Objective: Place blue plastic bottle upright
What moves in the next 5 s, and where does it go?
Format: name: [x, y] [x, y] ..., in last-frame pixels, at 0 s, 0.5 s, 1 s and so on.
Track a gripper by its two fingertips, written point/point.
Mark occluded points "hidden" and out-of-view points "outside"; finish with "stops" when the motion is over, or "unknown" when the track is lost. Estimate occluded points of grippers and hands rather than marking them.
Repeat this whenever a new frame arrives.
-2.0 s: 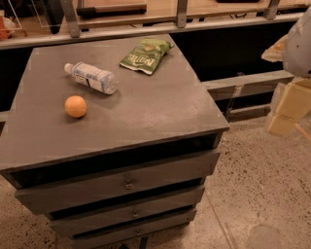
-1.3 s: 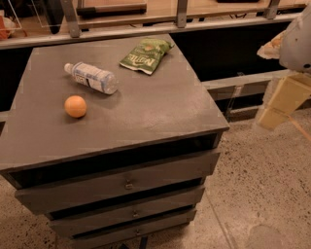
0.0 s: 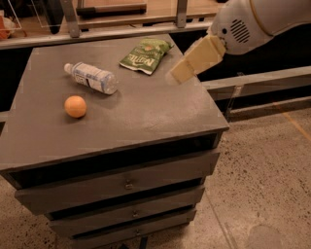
robot gripper with yellow fingers: [169, 80]/[208, 32] [151, 81]/[194, 35] [134, 86]/[176, 39] [127, 86]/[169, 39] [110, 85]/[151, 38] [101, 84]/[138, 40] [92, 82]/[124, 41] [84, 83]/[112, 44] [82, 87]/[106, 48] [77, 89]/[101, 50] [73, 89]/[99, 50]

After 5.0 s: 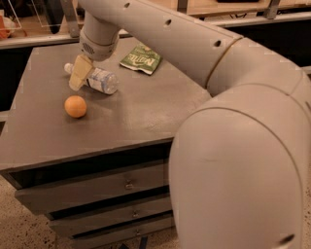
clear plastic bottle with blue label: [92, 78] [92, 78] [92, 78] [88, 73] [84, 68] [82, 56] [82, 30] [77, 38] [74, 50] [103, 42] [131, 39]
robot gripper with yellow fingers: [73, 89]/[99, 50] [71, 88]/[100, 50] [71, 90]/[105, 53] [73, 84]/[97, 55] [74, 79]/[89, 57] [74, 67]/[84, 49] [72, 40]/[85, 24] [66, 48]/[81, 30] [63, 64]/[80, 41] [90, 53]/[113, 33] [117, 51]/[139, 33]

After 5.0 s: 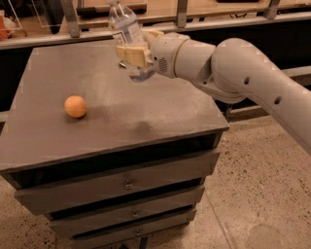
clear plastic bottle with blue label: [131, 39] [130, 41] [129, 48] [125, 56] [122, 67] [119, 77] [120, 81] [129, 80] [133, 83] [130, 83] [128, 83]
robot gripper with yellow fingers: [117, 51]/[139, 33] [117, 51]/[140, 35] [114, 55]/[139, 42] [110, 62]/[138, 50] [106, 72]/[137, 62] [101, 80]/[134, 72] [103, 84]/[135, 75] [112, 83]/[144, 74] [117, 88]/[147, 77] [114, 88]/[145, 77] [112, 88]/[143, 77]

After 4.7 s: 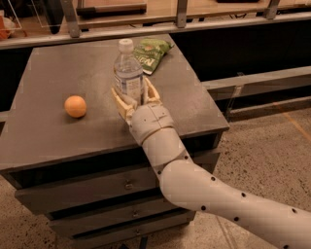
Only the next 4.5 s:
clear plastic bottle with blue label: [129, 83] [127, 83] [125, 84] [124, 86] [122, 89] stops
robot gripper with yellow fingers: [113, 88]/[144, 77] [111, 89]/[142, 77] [109, 90]/[140, 76] [108, 93]/[139, 80] [107, 97]/[138, 83] [108, 98]/[138, 84] [101, 101]/[143, 83] [91, 107]/[154, 82] [91, 111]/[165, 80] [104, 117]/[180, 83]

